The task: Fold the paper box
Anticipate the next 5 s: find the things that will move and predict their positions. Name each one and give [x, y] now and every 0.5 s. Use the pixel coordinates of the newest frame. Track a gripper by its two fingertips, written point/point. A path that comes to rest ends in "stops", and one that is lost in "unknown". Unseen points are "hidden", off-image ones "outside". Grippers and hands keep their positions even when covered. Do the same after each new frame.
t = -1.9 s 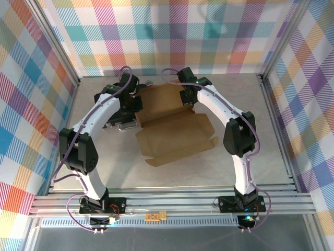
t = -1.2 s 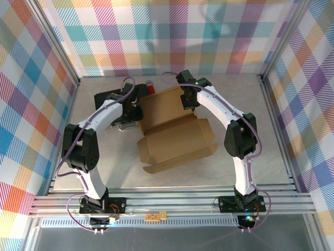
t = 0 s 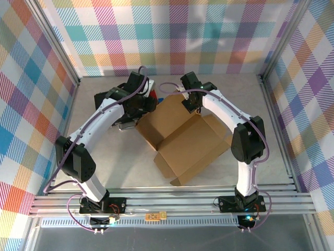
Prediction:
brown cardboard box: [183, 137] [184, 137] [184, 137] [184, 136] [187, 137] [191, 139] [192, 140] [192, 138] [192, 134] [193, 132] [192, 128]
robot's left gripper: [146, 103]/[153, 105] [119, 123]/[124, 116] [133, 127]/[134, 118] [139, 126]/[139, 121] [139, 130]/[140, 122] [140, 120]/[149, 115] [145, 145]/[154, 142] [154, 145]/[155, 144] [156, 144]/[156, 144] [159, 143]/[159, 143] [159, 142]/[162, 141]
robot's right gripper: [193, 104]/[193, 103] [194, 104]/[195, 104] [194, 104]/[195, 104] [194, 104]/[195, 104] [196, 105]/[196, 104] [197, 111]/[198, 110] [198, 112]/[199, 112] [198, 112]/[198, 111] [202, 92]/[221, 93] [218, 143]/[229, 153] [217, 146]/[217, 147]

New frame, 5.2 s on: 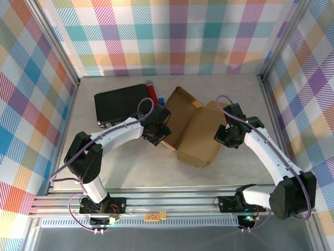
brown cardboard box: [192, 127] [194, 127] [195, 127] [191, 126] [187, 126] [185, 128] [183, 131] [184, 129] [183, 128] [182, 130] [181, 132]
robot's left gripper: [160, 141]/[168, 135] [154, 107]/[162, 101] [143, 96]/[153, 96] [152, 100]/[161, 107] [162, 100]/[167, 104] [161, 100]/[161, 101] [154, 113]/[154, 113] [156, 107]/[156, 107] stops
robot's right gripper: [220, 141]/[220, 141] [232, 111]/[232, 111] [219, 102]/[219, 101] [207, 98]/[207, 98] [203, 100]/[203, 99] [198, 102]/[198, 101] [189, 103]/[204, 94] [235, 79]/[244, 89] [217, 103]/[221, 114] [212, 108]/[214, 120] [210, 113]/[211, 121]

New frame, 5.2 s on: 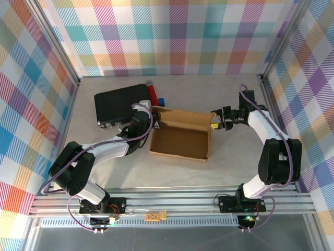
brown cardboard box: [181, 134] [181, 138] [181, 141] [181, 143] [181, 143] [183, 141] [185, 140] [183, 138] [181, 136] [181, 134] [178, 125]
robot's left gripper: [156, 112]/[157, 112] [154, 122]/[157, 121] [148, 136]/[155, 134] [128, 120]/[139, 113] [147, 136]/[151, 134] [144, 147]/[153, 144] [150, 144]/[155, 142] [150, 140]/[152, 139] [149, 140]/[150, 139] [146, 140]/[151, 138] [139, 133]/[146, 119]
robot's right gripper: [209, 117]/[210, 124] [208, 125]/[210, 131] [209, 129]/[211, 133] [208, 129]/[210, 133] [207, 130]/[210, 134] [209, 134]/[217, 141] [203, 132]/[213, 140] [201, 129]/[210, 138] [201, 126]/[211, 136] [200, 127]/[204, 133] [199, 117]/[202, 124]

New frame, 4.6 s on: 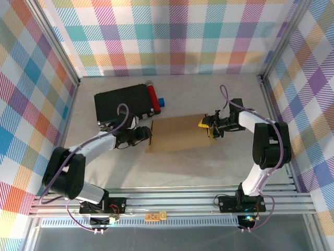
brown cardboard box: [181, 133] [177, 122] [177, 123] [178, 123] [175, 125] [166, 130] [157, 135] [155, 133] [155, 133] [155, 131] [154, 128]
robot's left gripper: [142, 139]/[150, 134] [140, 134]/[146, 120] [149, 130]/[153, 116] [153, 128]/[155, 117] [155, 129]/[156, 121] [137, 141]/[138, 131] [132, 148]/[132, 138] [131, 146]/[131, 137] [131, 145]/[131, 135] [131, 143]/[131, 133] [131, 144]/[130, 131]
robot's right gripper: [200, 126]/[203, 132] [199, 116]/[202, 124] [199, 117]/[202, 125] [198, 118]/[201, 126] [197, 118]/[202, 129] [202, 107]/[210, 116] [197, 133]/[206, 128] [189, 121]/[195, 116] [189, 123]/[191, 120] [187, 122]/[188, 122] [185, 117]/[185, 117]

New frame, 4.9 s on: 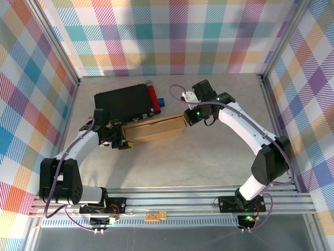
brown cardboard box: [154, 129] [152, 127] [151, 125] [150, 124] [149, 123] [147, 121] [145, 119] [145, 118] [146, 119] [147, 122] [148, 125]
robot's left gripper: [132, 143]/[131, 132] [130, 143]/[127, 129] [128, 138]/[127, 126] [128, 138]/[127, 128] [128, 137]/[127, 126] [118, 130]/[118, 115] [105, 126]/[108, 116] [105, 116]/[112, 112] [107, 113]/[114, 112] [113, 110]/[114, 109] [117, 113]/[117, 113]
robot's right gripper: [186, 119]/[186, 119] [182, 115]/[183, 115] [182, 112]/[182, 112] [181, 114]/[182, 114] [179, 110]/[180, 110] [177, 106]/[178, 106] [175, 104]/[175, 104] [174, 103]/[174, 103] [174, 103]/[174, 103] [174, 103]/[174, 103] [175, 106]/[175, 106]

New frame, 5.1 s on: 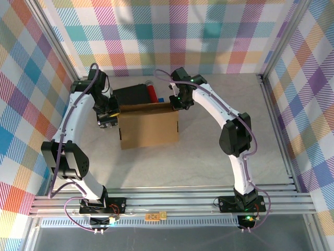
brown cardboard box: [148, 125] [148, 126] [148, 126] [147, 125] [147, 124] [150, 131] [150, 132] [151, 133] [154, 138] [155, 141] [154, 141]
robot's left gripper: [118, 114]/[118, 114] [118, 113]/[118, 113] [116, 114]/[116, 114] [116, 115]/[116, 115] [116, 113]/[116, 113] [118, 122]/[118, 122] [119, 122]/[119, 122] [119, 126]/[120, 126] [123, 134]/[123, 134] stops
robot's right gripper: [175, 108]/[176, 108] [176, 110]/[176, 110] [177, 108]/[177, 108] [176, 110]/[177, 110] [177, 109]/[178, 109] [177, 112]/[178, 112] [180, 113]/[180, 113] [180, 115]/[180, 115] [181, 119]/[182, 119] [182, 121]/[183, 121] [182, 124]/[186, 124]

